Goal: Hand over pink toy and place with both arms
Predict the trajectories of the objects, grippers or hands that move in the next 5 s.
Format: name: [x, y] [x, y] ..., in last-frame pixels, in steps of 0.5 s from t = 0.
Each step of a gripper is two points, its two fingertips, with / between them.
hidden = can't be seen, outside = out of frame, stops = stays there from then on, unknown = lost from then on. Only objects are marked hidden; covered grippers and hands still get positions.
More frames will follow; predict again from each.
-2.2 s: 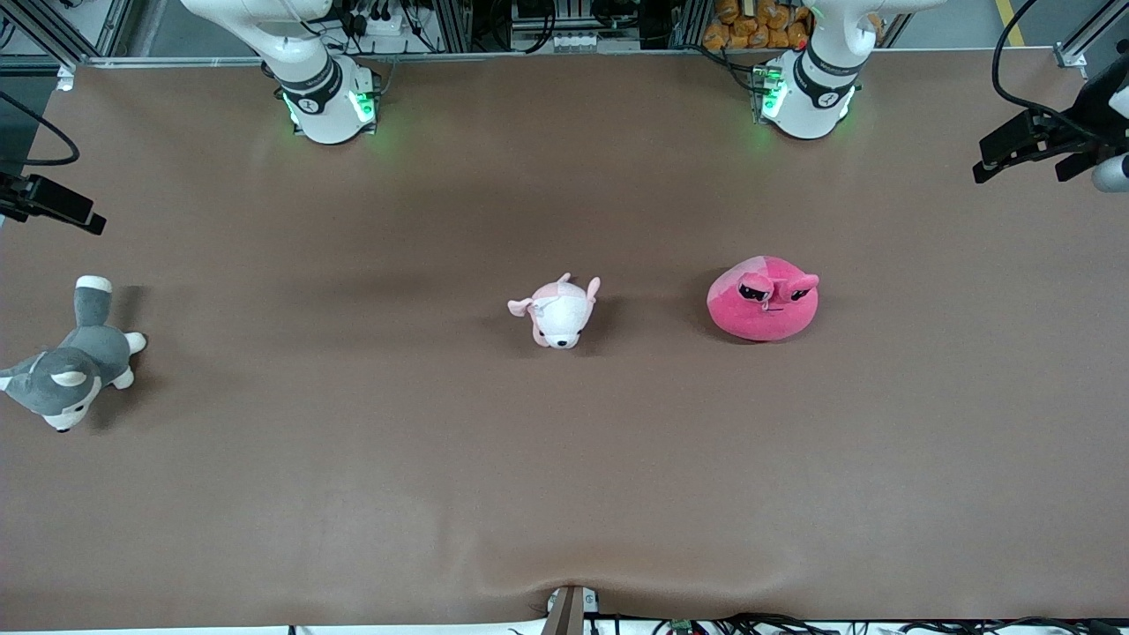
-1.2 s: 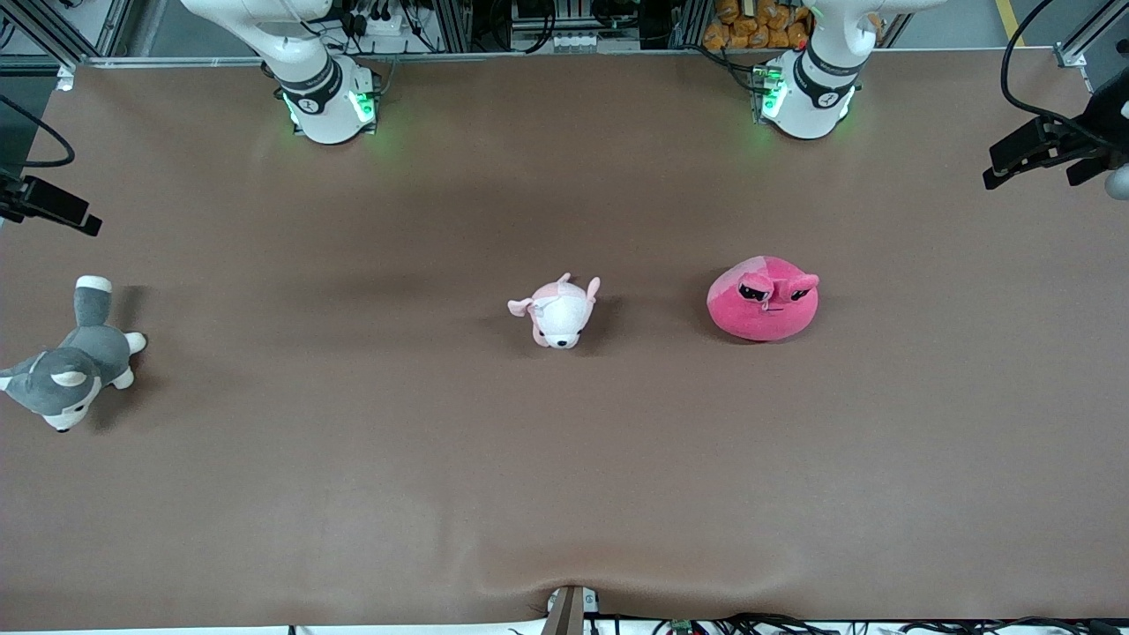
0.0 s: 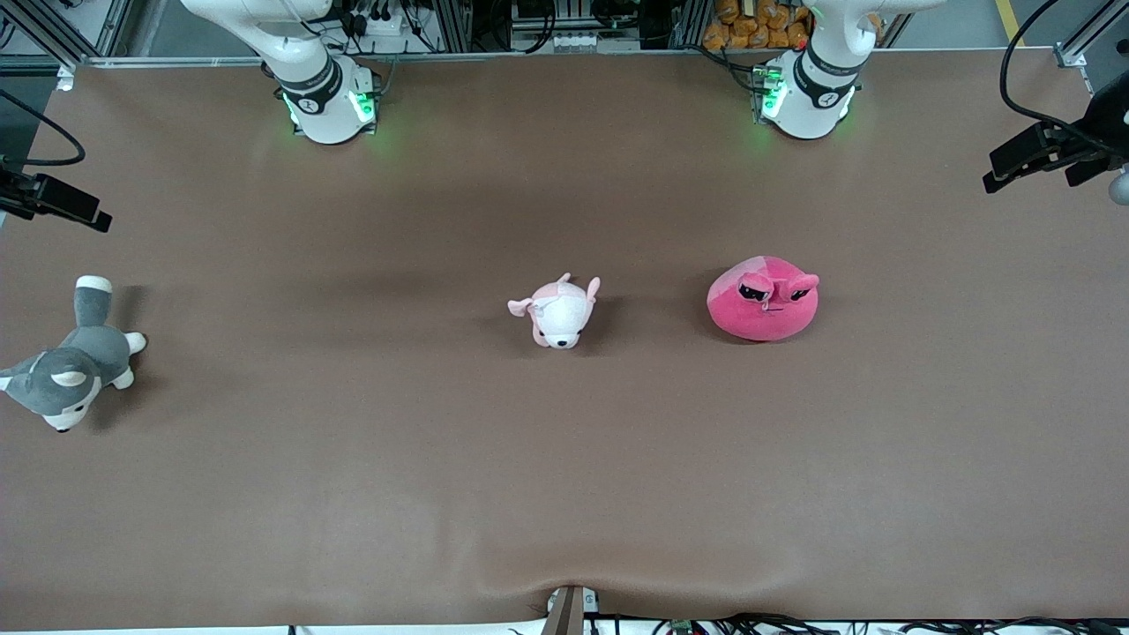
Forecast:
robot's left gripper: [993, 190]/[1070, 181] [987, 210]/[1061, 197] [982, 225]/[1044, 194] [949, 261]/[996, 218] [915, 271]/[963, 232] [927, 278]/[976, 237] [938, 279]/[987, 237] [896, 308]/[938, 261] [840, 303]/[851, 243] [832, 303]/[828, 246] [831, 310]/[820, 257]

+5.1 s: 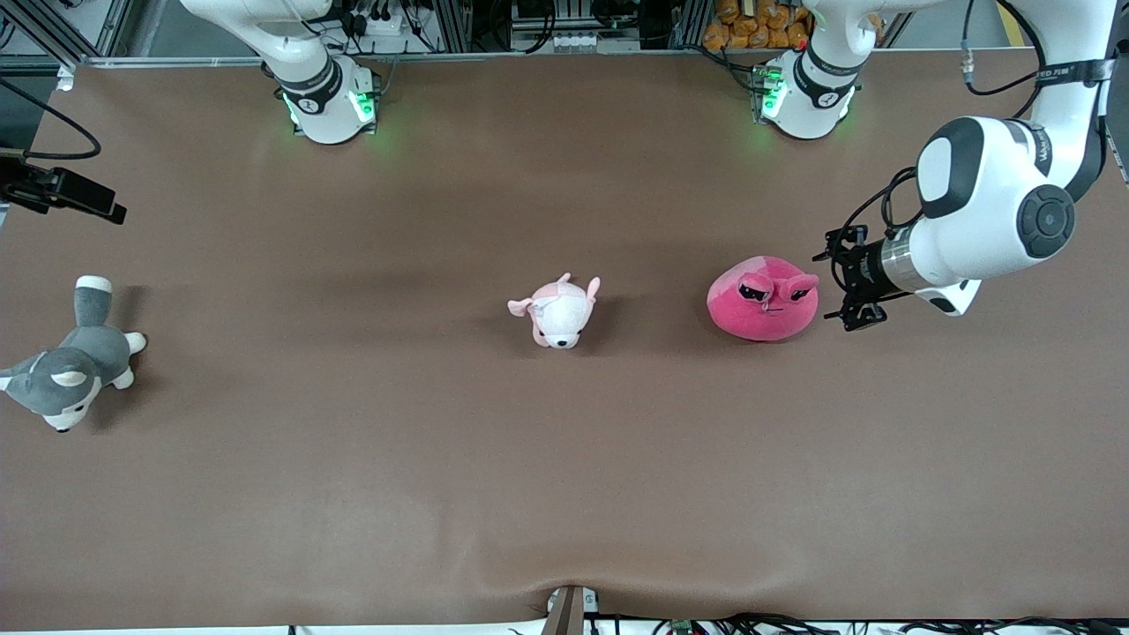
bright pink round plush toy: [762, 298] [762, 298] [762, 300] [761, 307] [769, 320] [754, 316] [699, 285] [620, 251] [564, 243] [539, 242] [537, 240]
robot's left gripper: [830, 310]/[819, 258] [815, 312]/[803, 264] [805, 307]/[798, 278] [792, 297]/[791, 290] [801, 307]/[799, 301] [806, 298]/[805, 291] [740, 258]/[739, 250] [641, 218]/[640, 211] [567, 219]/[567, 212] [548, 212]/[548, 206] [547, 212]/[547, 205]
robot's right gripper: [52, 207]/[121, 216] [54, 207]/[124, 216] [50, 231]/[120, 240] [54, 285]/[122, 295] [59, 301]/[126, 311] [124, 329]/[191, 333] [222, 327]/[281, 309] [350, 302]/[395, 269] [478, 253]/[525, 203] [485, 229]/[532, 178] [461, 206]/[506, 156]

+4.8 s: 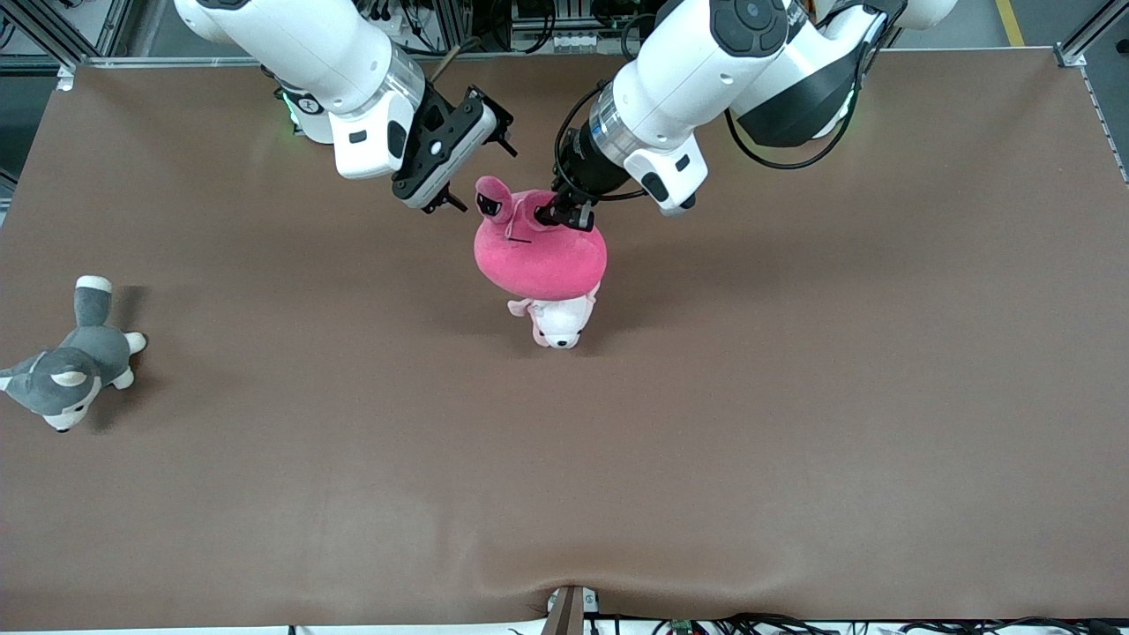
bright pink round plush toy: [540, 242] [535, 241] [536, 242] [540, 243] [487, 259] [433, 276] [377, 298] [320, 321] [264, 344] stops
robot's left gripper: [547, 212]/[547, 205] [545, 210]/[545, 203] [542, 209]/[542, 202] [542, 210]/[542, 203] [580, 250]/[577, 213] [712, 278]/[725, 217] [800, 278]/[836, 230] [839, 257]/[898, 225] [856, 254]/[919, 228] [936, 217]/[1003, 193] [927, 178]/[998, 168]
robot's right gripper: [465, 204]/[511, 153] [459, 219]/[502, 168] [477, 232]/[513, 188] [495, 219]/[504, 209] [474, 224]/[479, 218] [408, 247]/[413, 241] [295, 283]/[300, 277] [225, 315]/[228, 309] [213, 336]/[214, 330] [233, 340]/[234, 328] [194, 371]/[207, 323]

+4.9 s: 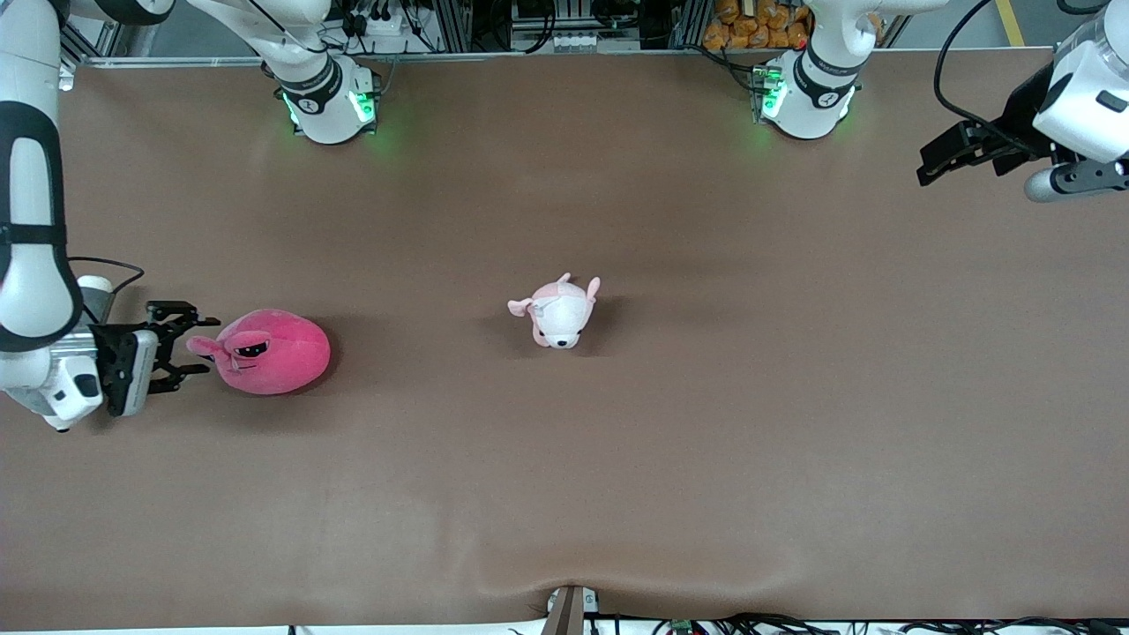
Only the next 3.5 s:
robot's left gripper: [926, 183]/[997, 171] [933, 176]/[1005, 168] [937, 177]/[1010, 168] [958, 186]/[1030, 174] [959, 186]/[1030, 174] [959, 188]/[1031, 176] [958, 193]/[1029, 181] [950, 193]/[1021, 182]
robot's right gripper: [206, 365]/[216, 323] [148, 375]/[180, 325] [124, 351]/[175, 313] [123, 317]/[183, 292] [116, 275]/[179, 270] [106, 246]/[168, 254] [86, 231]/[151, 234] [75, 230]/[142, 233]

